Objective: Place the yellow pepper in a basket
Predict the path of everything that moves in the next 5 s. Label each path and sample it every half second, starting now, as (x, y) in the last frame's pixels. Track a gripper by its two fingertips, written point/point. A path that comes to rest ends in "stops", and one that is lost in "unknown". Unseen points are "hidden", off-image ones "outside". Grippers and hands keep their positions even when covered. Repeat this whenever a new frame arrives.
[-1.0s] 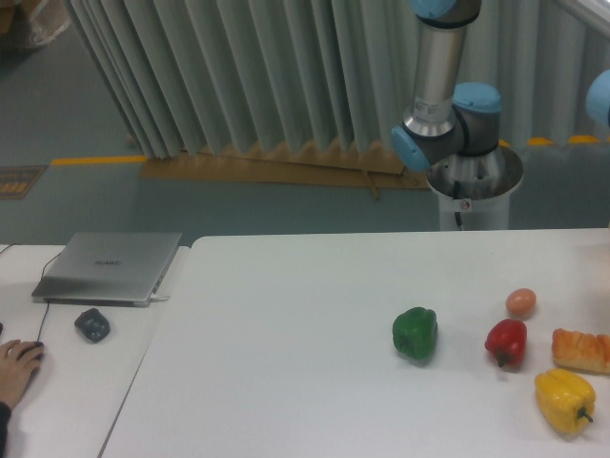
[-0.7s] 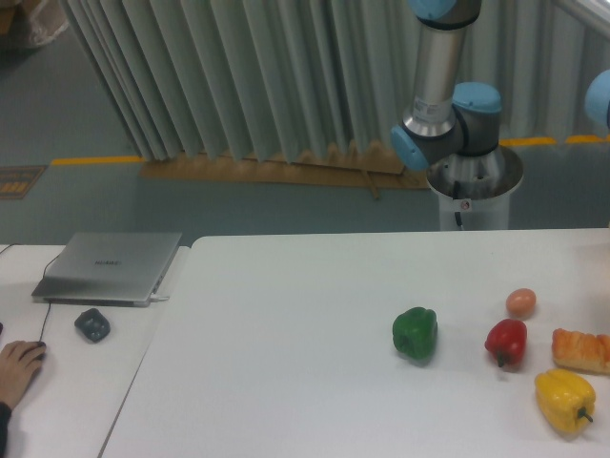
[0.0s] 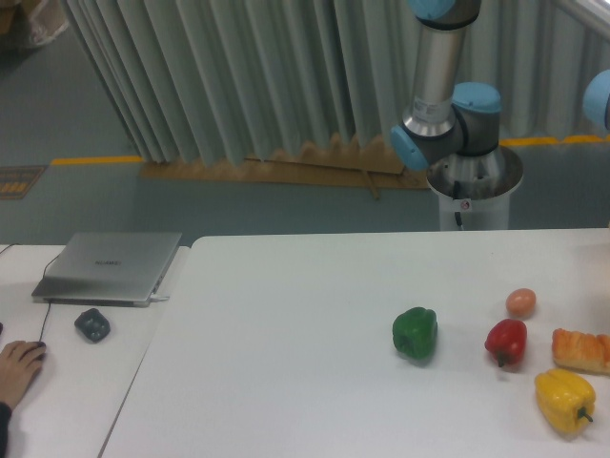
gripper: outside outside outside outside outside/(605, 309) outside/(602, 339) outside/(567, 382) outside/(568, 387) outside/(583, 397) outside/(584, 397) outside/(586, 393)

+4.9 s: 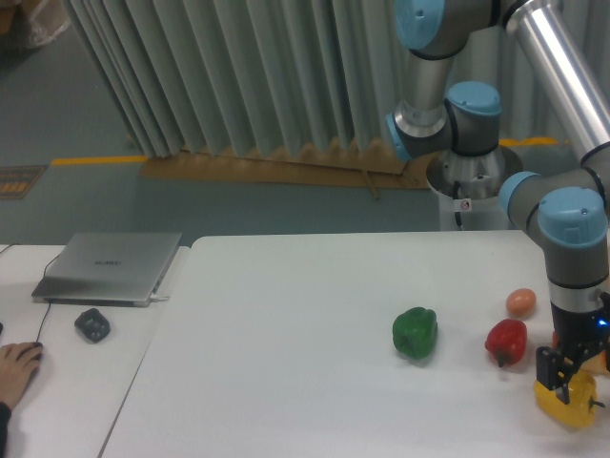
yellow bell pepper: (567, 399) (567, 399) (567, 399) (567, 399) (569, 397) (589, 361) hidden hidden hidden hidden hidden
gripper: outside/(587, 392) outside/(584, 398) outside/(587, 403) outside/(583, 408) outside/(597, 403) outside/(604, 376) outside outside outside outside outside

